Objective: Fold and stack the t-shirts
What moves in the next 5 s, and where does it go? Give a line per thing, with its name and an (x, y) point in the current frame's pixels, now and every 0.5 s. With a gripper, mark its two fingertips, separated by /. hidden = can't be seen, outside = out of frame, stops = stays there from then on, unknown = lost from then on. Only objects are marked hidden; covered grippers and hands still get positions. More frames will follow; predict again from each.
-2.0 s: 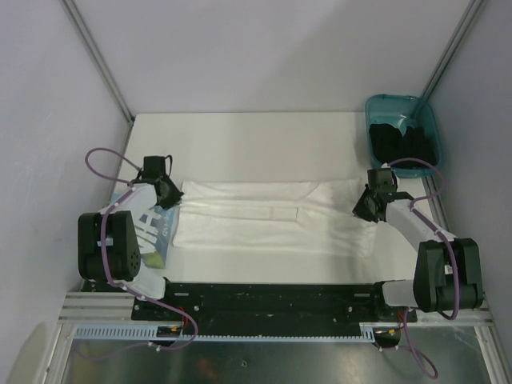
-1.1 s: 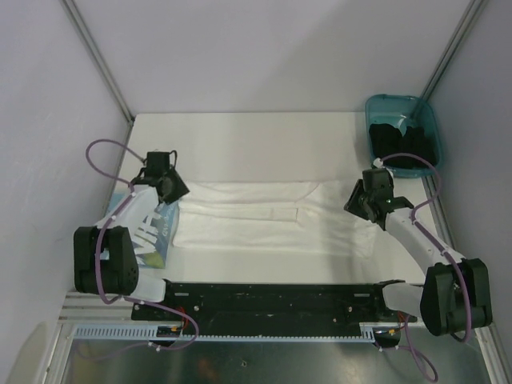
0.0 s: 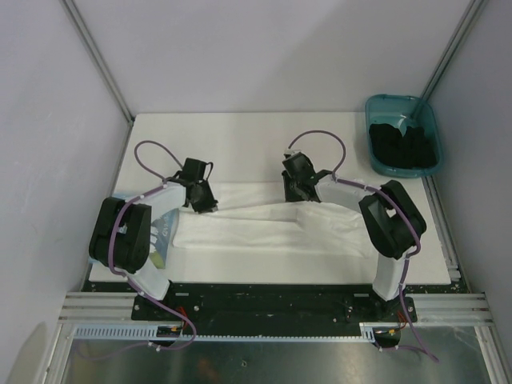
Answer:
robot's left gripper: (213, 209)/(216, 208) (212, 210)/(215, 208) (228, 201)/(234, 199) (269, 198)/(275, 197) (307, 179)/(313, 179) (314, 191)/(321, 191) (319, 192)/(322, 192) (320, 195)/(320, 195) (317, 192)/(317, 192) (308, 192)/(308, 192) (299, 202)/(299, 202)
robot's right gripper: (287, 198)/(291, 198) (286, 210)/(289, 210) (286, 207)/(292, 207) (322, 183)/(329, 184) (353, 193)/(359, 197) (364, 205)/(371, 210) (363, 210)/(369, 215) (363, 210)/(366, 212) (367, 203)/(367, 203) (363, 204)/(363, 204) (356, 210)/(356, 210)

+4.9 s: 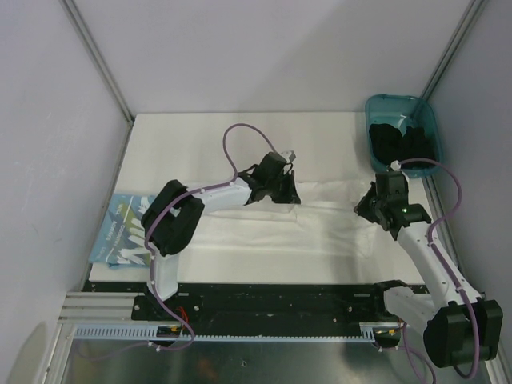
robot's left gripper: (299, 201)/(299, 201) (299, 209)/(299, 209) (300, 213)/(300, 213) (298, 216)/(298, 216) (295, 217)/(299, 218) (267, 192)/(275, 191) (248, 197)/(255, 195) (235, 204)/(242, 201) stops
robot's right gripper: (356, 209)/(356, 209) (359, 220)/(359, 220) (356, 237)/(356, 237) (352, 238)/(352, 238) (348, 242)/(355, 247) (362, 197)/(369, 204) (357, 195)/(364, 201) (367, 198)/(367, 198) (364, 186)/(373, 195) (347, 238)/(356, 253) (347, 242)/(356, 261)

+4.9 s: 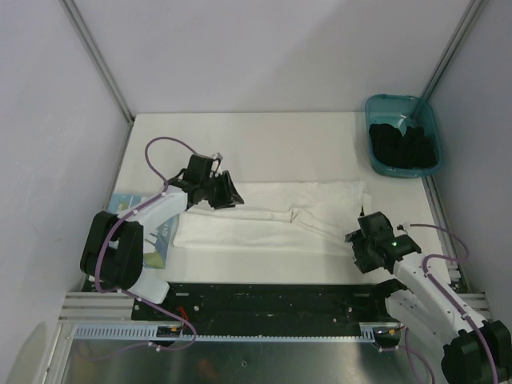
white t-shirt: (276, 217) (276, 217) (272, 210) (260, 188) (257, 176) (259, 172) (260, 172) (261, 171) (270, 181) (280, 192) (282, 194)
robot's left gripper: (236, 205)/(243, 202) (236, 205)/(243, 202) (234, 206)/(241, 204) (231, 211)/(238, 209) (223, 223)/(230, 221) (216, 227)/(226, 227) (213, 235)/(222, 236) (221, 236)/(221, 236) (264, 246)/(264, 246) (301, 261)/(307, 263) (261, 248)/(267, 248)
robot's right gripper: (347, 242)/(356, 261) (346, 243)/(355, 261) (350, 235)/(355, 244) (328, 179)/(333, 183) (318, 142)/(327, 145) (328, 140)/(340, 146) (324, 138)/(337, 145) (327, 145)/(339, 152) (337, 158)/(350, 166) (345, 177)/(359, 186) (315, 235)/(322, 238)

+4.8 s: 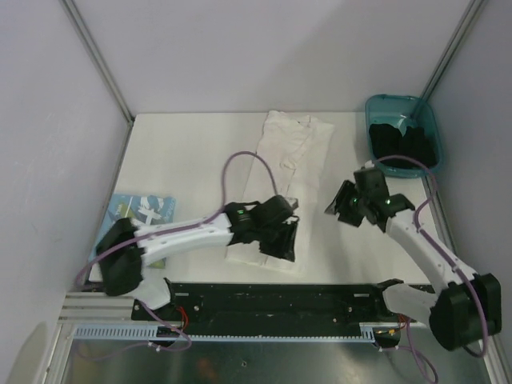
white t-shirt: (282, 194) (282, 194) (282, 194) (282, 194) (282, 194) (282, 195) (283, 199) (284, 203) (286, 193) (288, 180) (287, 174)
robot's left gripper: (283, 256)/(293, 258) (261, 249)/(261, 249) (262, 265)/(262, 265) (263, 259)/(263, 259) (228, 250)/(234, 248) (221, 256)/(229, 253) (226, 253)/(228, 253) (235, 264)/(235, 264) (244, 247)/(244, 247) (261, 191)/(261, 191) (260, 178)/(260, 178)
robot's right gripper: (326, 211)/(338, 217) (308, 257)/(311, 258) (307, 262)/(310, 264) (304, 266)/(310, 269) (296, 269)/(301, 271) (293, 269)/(298, 272) (293, 270)/(296, 271) (309, 277)/(309, 277) (311, 258)/(311, 258) (313, 205)/(313, 205) (313, 189)/(313, 189)

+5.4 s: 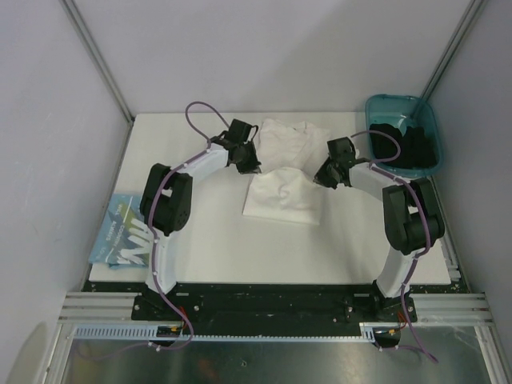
robot's left gripper: (259, 171)/(259, 171) (254, 171)/(261, 168) (255, 165)/(260, 164) (257, 171)/(263, 170) (256, 170)/(263, 169) (259, 170)/(259, 170) (255, 168)/(255, 168) (247, 166)/(255, 165) (236, 183)/(243, 181) (237, 210)/(246, 207) (240, 208)/(247, 206)
robot's right gripper: (316, 181)/(316, 181) (315, 175)/(322, 180) (310, 170)/(312, 171) (311, 178)/(312, 178) (311, 176)/(312, 176) (312, 177)/(312, 177) (314, 177)/(314, 177) (306, 166)/(308, 167) (291, 171)/(292, 171) (287, 172)/(290, 173) (305, 161)/(311, 163)

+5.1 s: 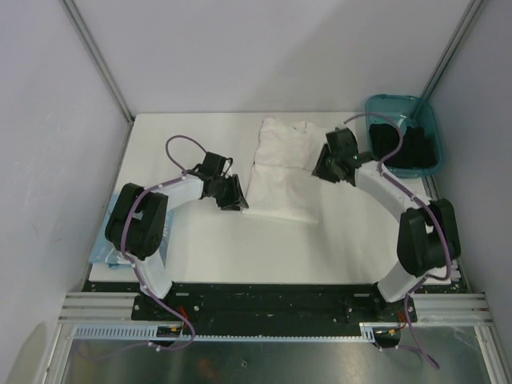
white t-shirt: (287, 172) (287, 172) (287, 172) (287, 172) (287, 172) (287, 172) (287, 175) (285, 189) (287, 204) (287, 191) (288, 182)
robot's left gripper: (241, 209)/(248, 207) (242, 209)/(248, 207) (242, 211)/(248, 209) (242, 212)/(248, 210) (241, 214)/(247, 212) (243, 214)/(249, 212) (247, 212)/(247, 212) (242, 234)/(242, 234) (241, 242)/(241, 242) (250, 177)/(250, 177) (258, 146)/(258, 146)
robot's right gripper: (313, 175)/(319, 177) (322, 219)/(329, 223) (315, 219)/(322, 223) (313, 220)/(319, 223) (315, 220)/(315, 220) (316, 220)/(316, 220) (316, 220)/(316, 220) (320, 238)/(320, 238) (326, 252)/(326, 252) (335, 193)/(335, 193) (331, 161)/(331, 161)

